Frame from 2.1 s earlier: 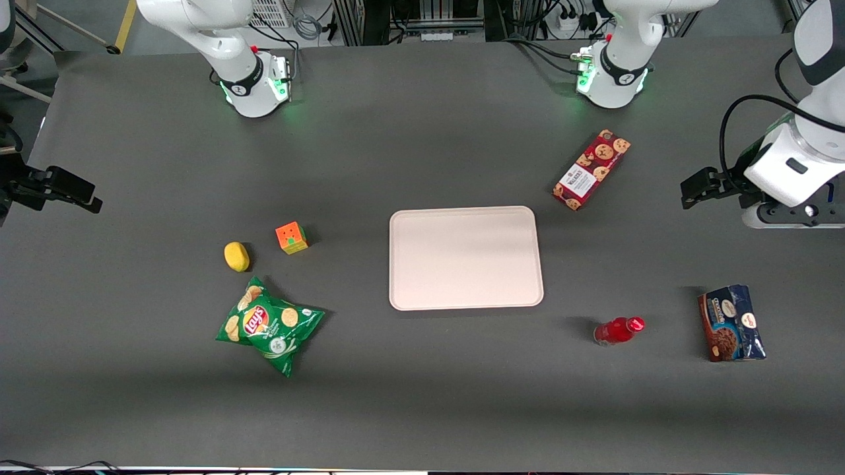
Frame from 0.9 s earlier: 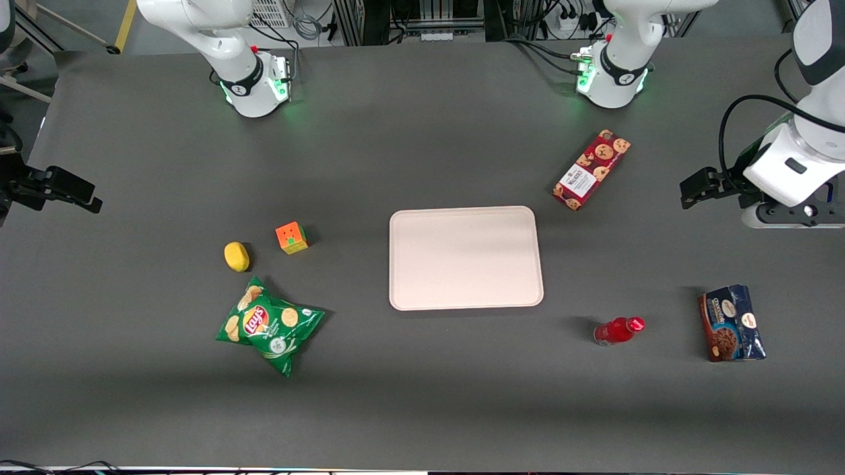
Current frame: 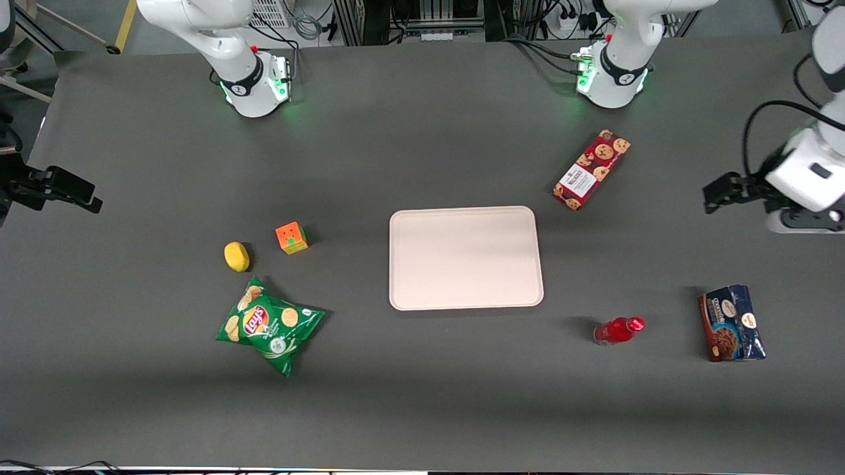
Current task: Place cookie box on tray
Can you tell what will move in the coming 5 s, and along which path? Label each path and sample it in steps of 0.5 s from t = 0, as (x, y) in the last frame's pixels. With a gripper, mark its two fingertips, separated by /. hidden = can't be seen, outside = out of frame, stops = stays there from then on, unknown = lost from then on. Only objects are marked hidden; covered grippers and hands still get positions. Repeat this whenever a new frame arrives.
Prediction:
blue cookie box: (731, 323) (731, 323) (731, 323) (731, 323) (731, 323) (731, 323) (731, 324) (736, 330) (776, 315) (790, 286) (652, 255)
right gripper: (772, 215)/(817, 215) outside (782, 314)/(816, 318) (758, 329)/(790, 334) (755, 329)/(786, 333) (748, 327)/(775, 329) (741, 327)/(758, 328) (749, 332)/(763, 333) (792, 317)/(806, 318) (806, 287)/(822, 288) (666, 258)/(684, 257)

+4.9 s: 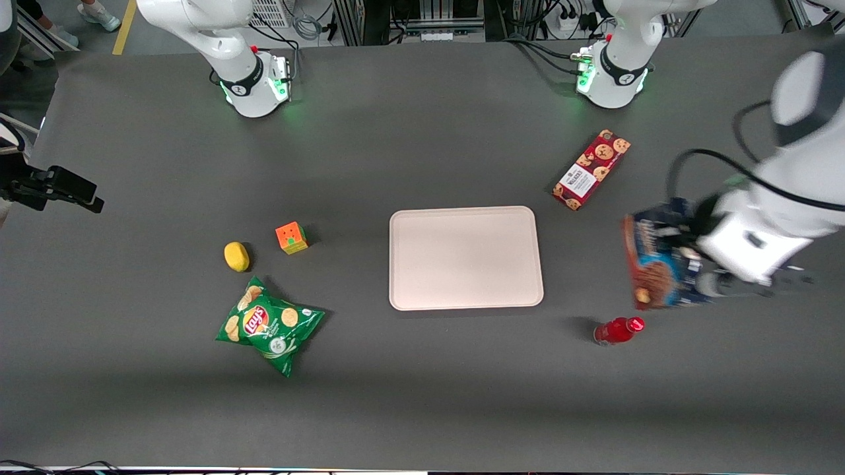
blue cookie box: (667, 257) (571, 243) (533, 238) (520, 235) (524, 244) stops
right gripper: (681, 260)/(700, 259) (579, 249)/(596, 246) (528, 241)/(545, 240) (512, 237)/(529, 237) (517, 246)/(532, 245) (519, 251)/(535, 249) (518, 251)/(536, 249) (512, 251)/(541, 249) (515, 254)/(544, 253) (609, 258)/(645, 260) (746, 251)/(790, 255)

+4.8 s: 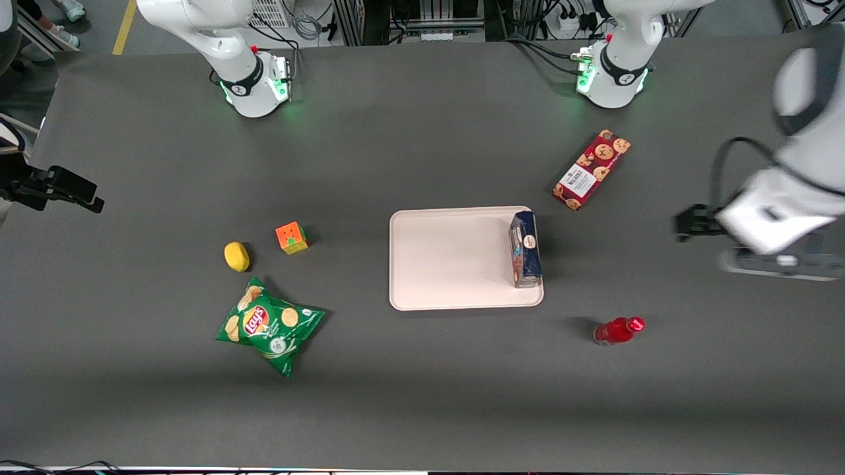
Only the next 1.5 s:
right gripper: (729, 252)/(772, 256) (779, 249)/(822, 253) (764, 249)/(807, 252) (750, 245)/(794, 249)

